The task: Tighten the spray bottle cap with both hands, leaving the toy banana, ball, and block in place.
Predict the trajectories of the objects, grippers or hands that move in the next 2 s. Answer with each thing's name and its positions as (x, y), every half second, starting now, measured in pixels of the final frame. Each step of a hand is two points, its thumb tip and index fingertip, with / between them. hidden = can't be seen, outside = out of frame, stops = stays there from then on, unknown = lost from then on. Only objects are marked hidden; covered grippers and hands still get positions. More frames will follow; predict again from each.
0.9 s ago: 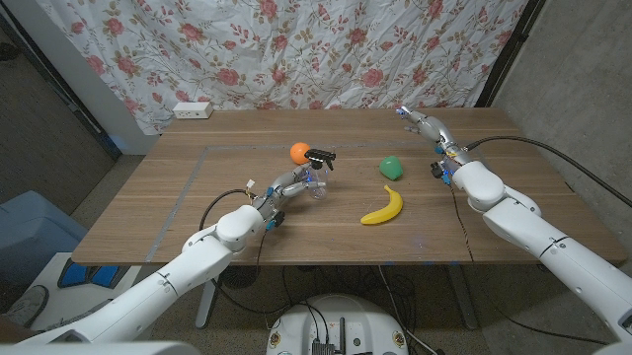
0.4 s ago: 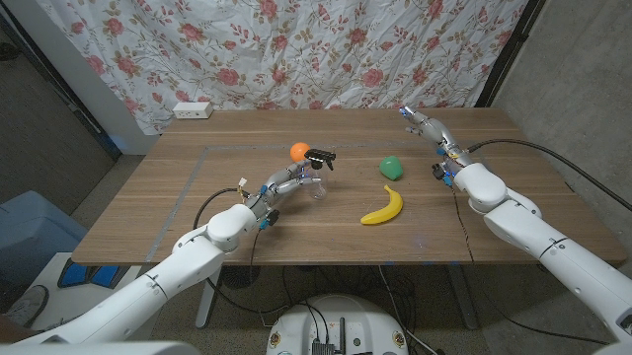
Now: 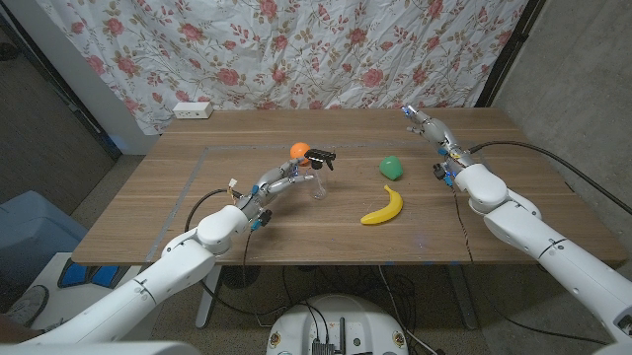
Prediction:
left robot hand: (313, 177)/(303, 158) (301, 169)/(291, 153) (286, 159)/(283, 149) (272, 149)/(271, 145) (262, 139)/(260, 143)

